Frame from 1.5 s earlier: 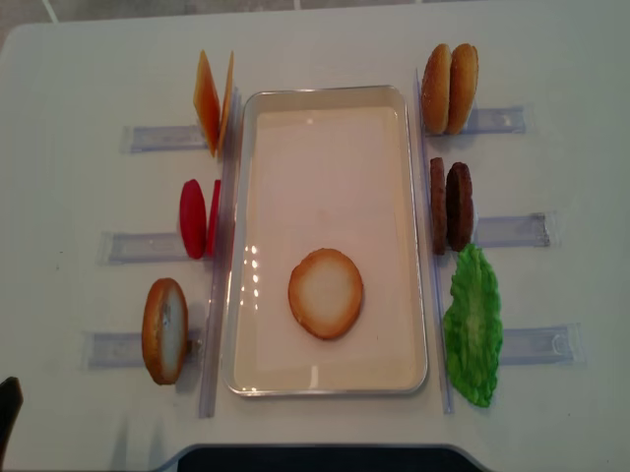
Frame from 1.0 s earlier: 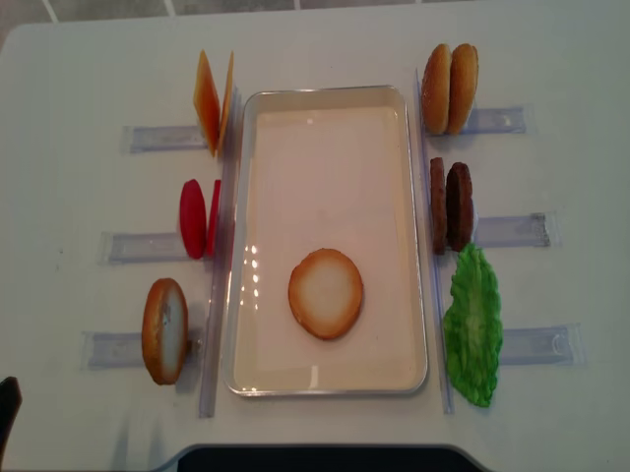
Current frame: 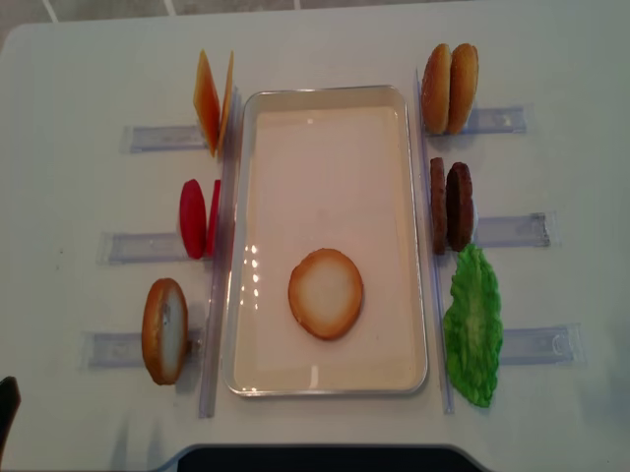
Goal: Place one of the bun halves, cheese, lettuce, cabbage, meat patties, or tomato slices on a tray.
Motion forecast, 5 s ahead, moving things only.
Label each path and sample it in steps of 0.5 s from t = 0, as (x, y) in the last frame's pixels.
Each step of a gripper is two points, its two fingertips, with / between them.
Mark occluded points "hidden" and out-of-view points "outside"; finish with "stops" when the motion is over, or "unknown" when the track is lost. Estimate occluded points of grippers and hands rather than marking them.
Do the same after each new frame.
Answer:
green lettuce leaf: (476, 321) (476, 321) (476, 321) (476, 321) (476, 321) (476, 321) (476, 321) (476, 321) (477, 323) (479, 324) (491, 313)
right gripper: outside outside outside (573, 301)/(603, 317) (530, 306)/(559, 321) (498, 309)/(526, 322) (483, 307)/(509, 317) (469, 305)/(492, 313) (472, 304)/(489, 309) (476, 304)/(486, 306) (491, 295)/(501, 297)

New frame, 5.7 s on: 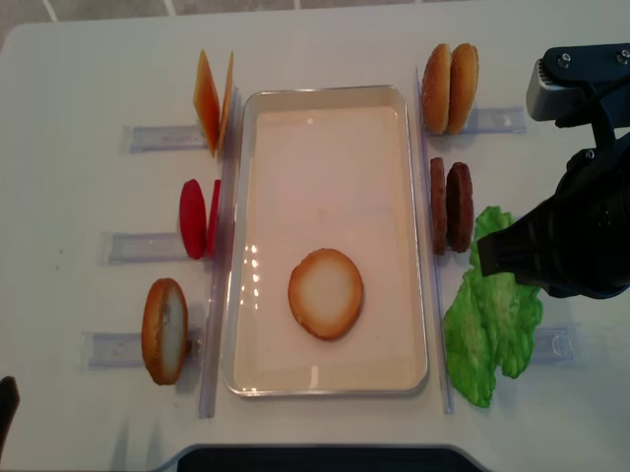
green lettuce leaf: (506, 292) (459, 303) (389, 317) (318, 328) (278, 333) (268, 318) (277, 313) (287, 309) (297, 304) (306, 290) (310, 288)
right gripper: (510, 271)/(520, 274) (460, 286)/(470, 289) (385, 304)/(395, 307) (309, 318)/(318, 321) (274, 321)/(283, 327) (280, 293)/(285, 307) (288, 289)/(293, 302) (296, 286)/(301, 298) (304, 283)/(308, 293) (315, 267)/(320, 278) (321, 265)/(325, 276)

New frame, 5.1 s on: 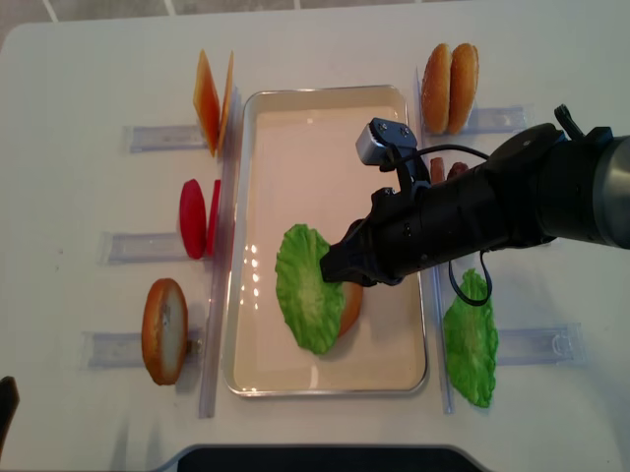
green lettuce leaf: (310, 288) (315, 285) (317, 285) (320, 287) (322, 289) stops
right gripper: (322, 265)/(326, 276) (330, 260)/(335, 272) (334, 261)/(339, 274) (331, 266)/(355, 283) (328, 266)/(364, 286) (333, 239)/(369, 265) (336, 185)/(377, 224) (411, 205)/(446, 233) (499, 241)/(526, 252) (584, 265)/(600, 268) outside

